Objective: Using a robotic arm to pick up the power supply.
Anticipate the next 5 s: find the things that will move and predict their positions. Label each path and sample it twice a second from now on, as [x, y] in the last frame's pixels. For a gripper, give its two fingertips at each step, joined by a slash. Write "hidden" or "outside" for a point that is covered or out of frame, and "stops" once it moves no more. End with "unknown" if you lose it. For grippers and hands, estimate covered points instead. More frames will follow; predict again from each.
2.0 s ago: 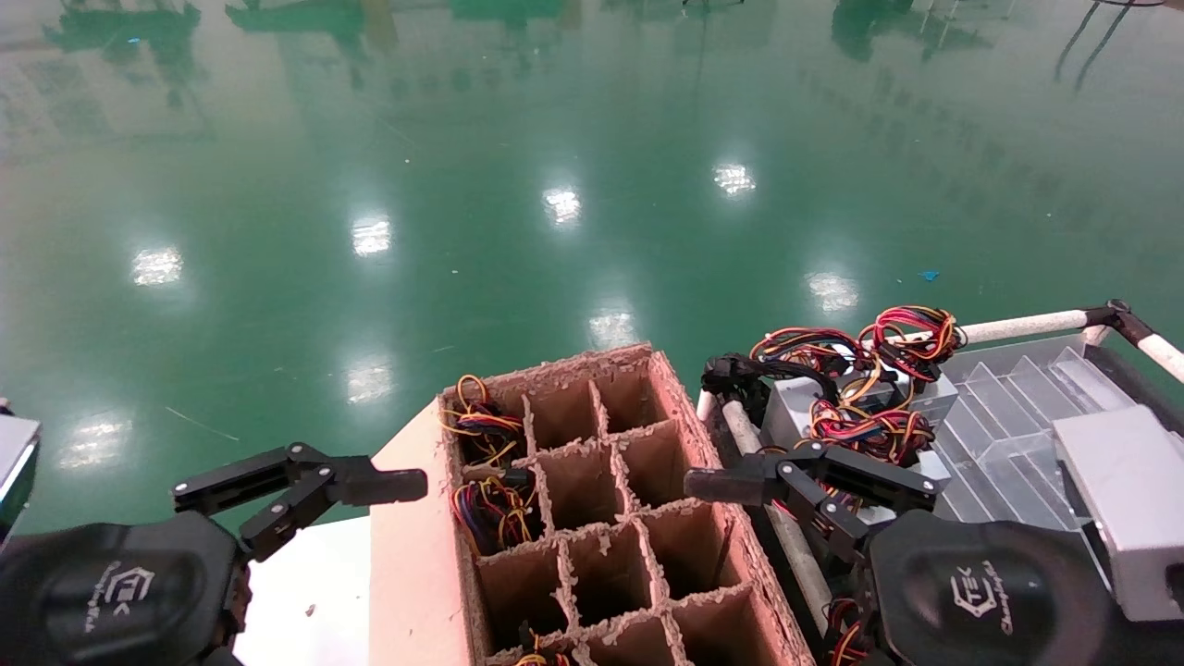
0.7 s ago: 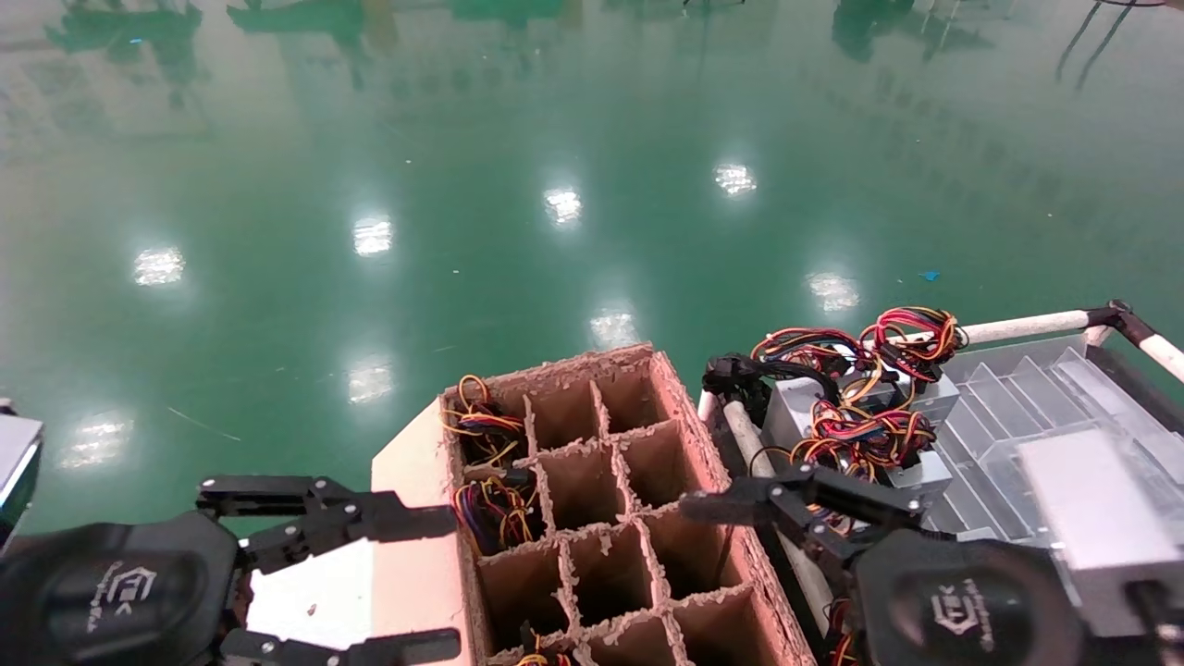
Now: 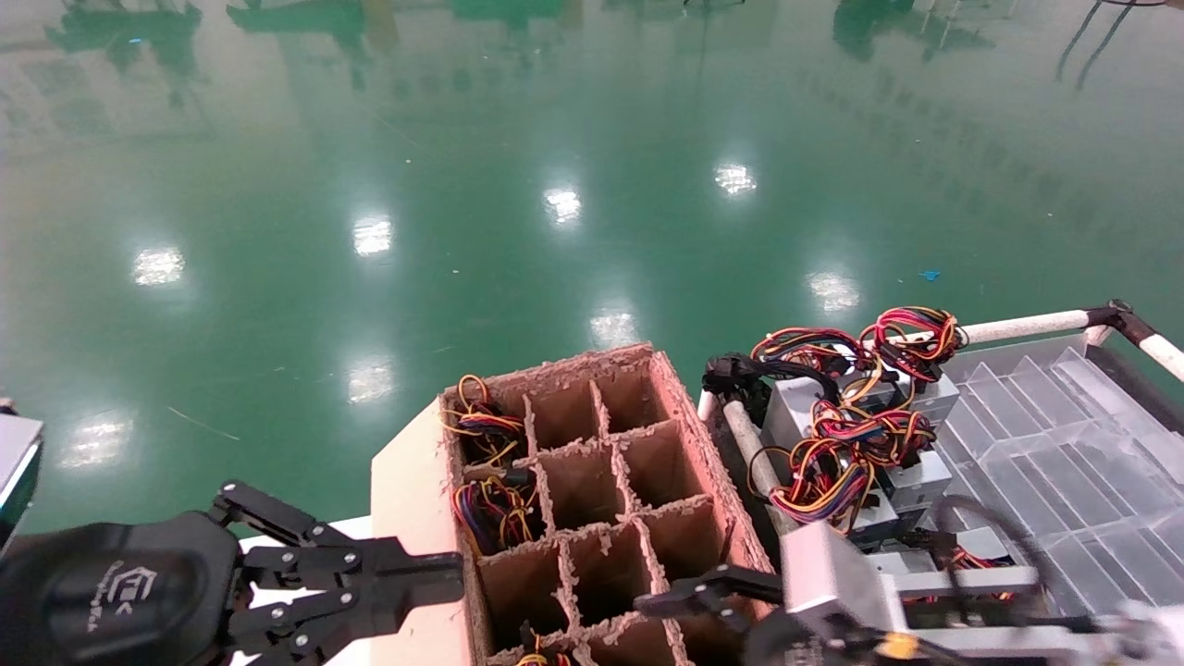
robot's left gripper: [460, 585]/[459, 560] [460, 578]/[460, 567] [460, 578]/[460, 567] [460, 581]/[460, 564] [456, 609]/[456, 539] [439, 661]/[441, 504] outside/[426, 486] stops
robot's right gripper: outside/[639, 630] outside/[580, 643] outside/[557, 663] outside [564, 658]/[565, 653] outside outside outside outside outside [551, 633]/[552, 628]

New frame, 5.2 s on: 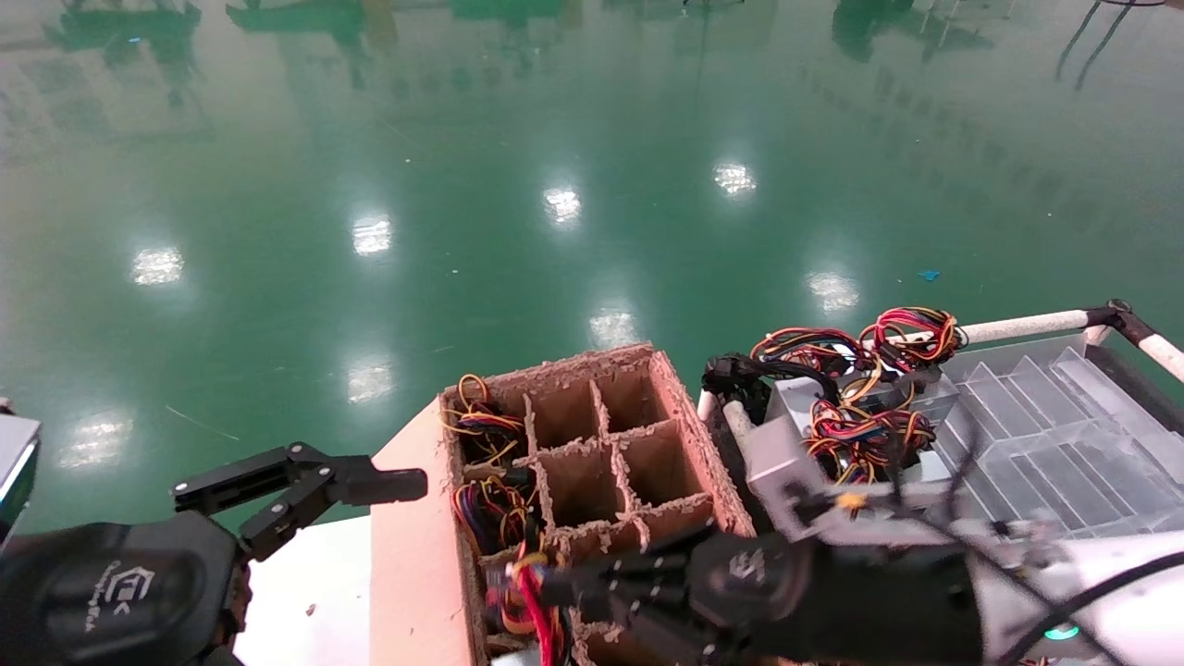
grey power supply with cables: [529, 647] [631, 481] [820, 336] [990, 341] [1049, 357] [1056, 393] [1033, 402] [995, 407] [979, 426] [963, 418] [968, 429]
robot's right gripper: [565, 583]/[566, 578] [685, 341]/[686, 336] [928, 167]/[930, 163] [1167, 143]/[1170, 139] outside outside [1133, 276]/[1137, 274] [1102, 291]/[1106, 289] [1054, 310]/[1058, 308] [1005, 317]/[1008, 315] [1047, 319]/[1050, 319]

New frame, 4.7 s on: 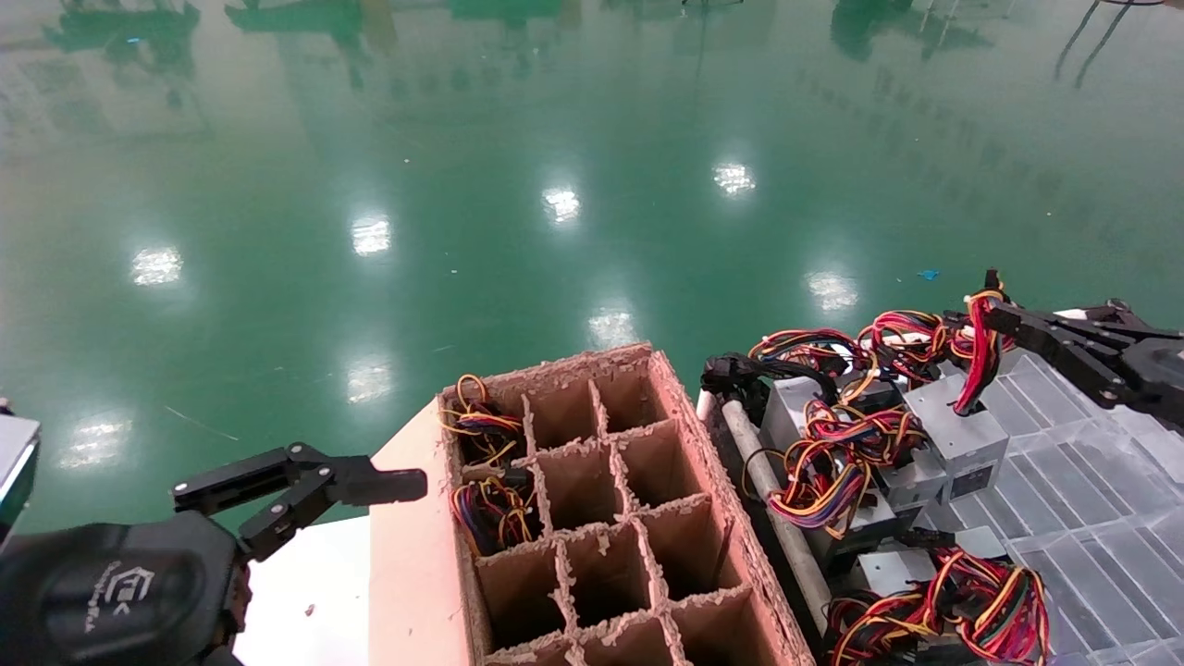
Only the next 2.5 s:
grey power supply with cables: [960, 418] [973, 437] [973, 442] [972, 449] stops
robot's right gripper: [1012, 317]/[1015, 316] [1062, 334]/[1065, 334] [1068, 356]/[1071, 356] [1063, 359]/[1069, 358] [1019, 339]/[1043, 333] [937, 340]/[973, 314]

